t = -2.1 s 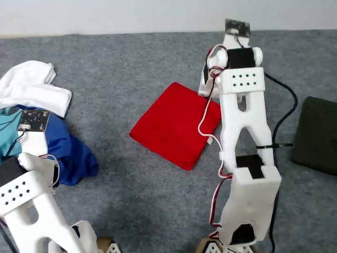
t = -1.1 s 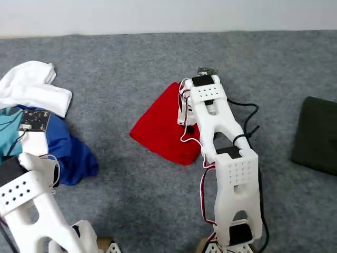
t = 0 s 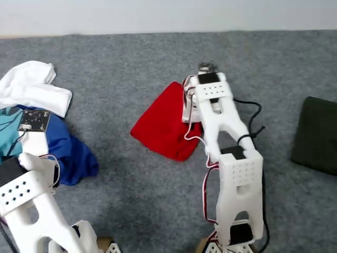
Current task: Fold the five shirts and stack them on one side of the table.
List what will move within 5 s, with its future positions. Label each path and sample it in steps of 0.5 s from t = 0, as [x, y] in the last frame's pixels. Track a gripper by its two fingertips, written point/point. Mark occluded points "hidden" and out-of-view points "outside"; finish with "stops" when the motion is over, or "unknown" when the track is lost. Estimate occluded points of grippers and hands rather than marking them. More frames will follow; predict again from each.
folded red shirt: [174, 122] [209, 121] [242, 118] [273, 121] [300, 123] [317, 124] [325, 130] [329, 132] stops
right gripper: [195, 119]/[200, 115] [232, 114]/[236, 111] [266, 110]/[271, 107] [299, 115]/[303, 111] [318, 119]/[322, 115] outside outside outside outside [319, 127]/[326, 122] [320, 131]/[328, 125]

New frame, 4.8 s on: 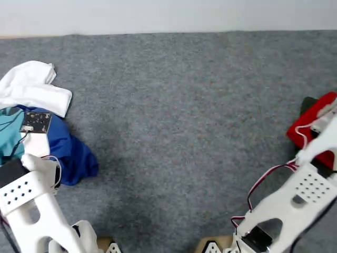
right gripper: [320, 131]/[328, 125] outside outside outside outside [294, 119]/[305, 111] [282, 126]/[293, 117] [286, 122]/[298, 114] [287, 128]/[299, 119] [289, 129]/[299, 122] [292, 131]/[300, 125]

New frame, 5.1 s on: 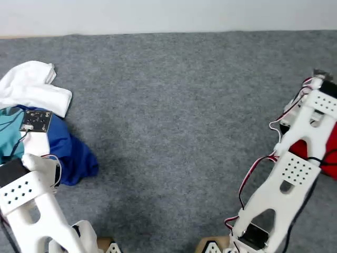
left gripper: [42, 146]/[48, 147] [42, 146]/[48, 147] [42, 146]/[48, 147] [43, 146]/[49, 146] [49, 144]/[55, 144] [51, 140]/[57, 141] stops
right gripper: [292, 132]/[300, 125] [293, 132]/[300, 126] [294, 132]/[299, 127] [295, 132]/[299, 127] [298, 128]/[305, 121] [313, 118]/[321, 111] outside outside outside outside outside

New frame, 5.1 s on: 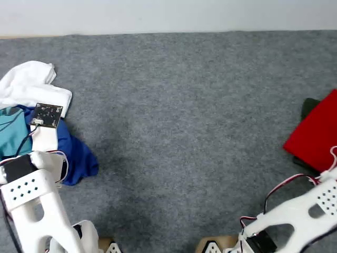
royal blue shirt: [58, 148] [58, 148] [58, 148] [58, 148] [58, 148] [58, 148] [58, 148] [58, 148] [74, 137] [93, 124] [113, 111]
left gripper: [50, 138]/[56, 139] [50, 138]/[56, 139] [50, 138]/[56, 139] [50, 138]/[56, 139] [42, 129]/[49, 130] [35, 123]/[43, 124] [29, 138]/[42, 140] [34, 148]/[48, 150] [53, 120]/[65, 122] [74, 83]/[85, 85] [95, 45]/[104, 48]
right gripper: outside outside outside outside outside [310, 108]/[318, 107] [308, 140]/[315, 140] [308, 149]/[314, 149] [306, 151]/[312, 151] [303, 153]/[310, 153] [301, 155]/[307, 156]

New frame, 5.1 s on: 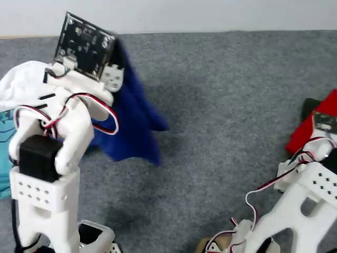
royal blue shirt: [117, 108] [157, 102] [112, 134] [113, 140] stops
left gripper: [99, 38]/[108, 41] [109, 16]/[120, 17] [39, 74]/[50, 76] [19, 103]/[37, 106] [18, 111]/[31, 114] outside outside outside outside outside outside
right gripper: [301, 155]/[307, 156] [299, 157]/[305, 157] [301, 157]/[307, 157] [297, 156]/[304, 156] [267, 150]/[274, 148] [189, 143]/[194, 133] [181, 152]/[184, 140] [174, 161]/[174, 148] [170, 165]/[169, 153] [170, 163]/[170, 156] [170, 159]/[172, 154]

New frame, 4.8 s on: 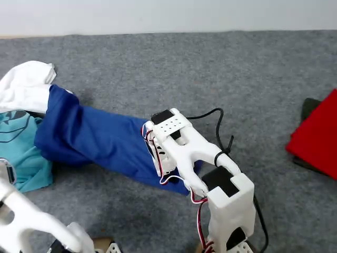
royal blue shirt: [112, 140] [111, 138] [111, 136] [113, 135] [114, 135] [114, 135] [114, 135] [117, 130] [127, 124] stops
left gripper: outside outside outside [15, 169]/[22, 169] [30, 176]/[37, 175] [37, 179]/[44, 178] [38, 179]/[45, 178] [40, 179]/[46, 179] [47, 177]/[53, 177] [59, 162]/[65, 163] [61, 138]/[67, 139]
right gripper: [171, 164]/[172, 159] [170, 151]/[172, 146] [171, 140]/[173, 134] [179, 131]/[182, 121] [175, 132]/[177, 119] [167, 132]/[170, 121] [163, 130]/[166, 125] [177, 102]/[181, 99] [203, 88]/[208, 85] [206, 89]/[211, 87] [206, 94]/[211, 92]

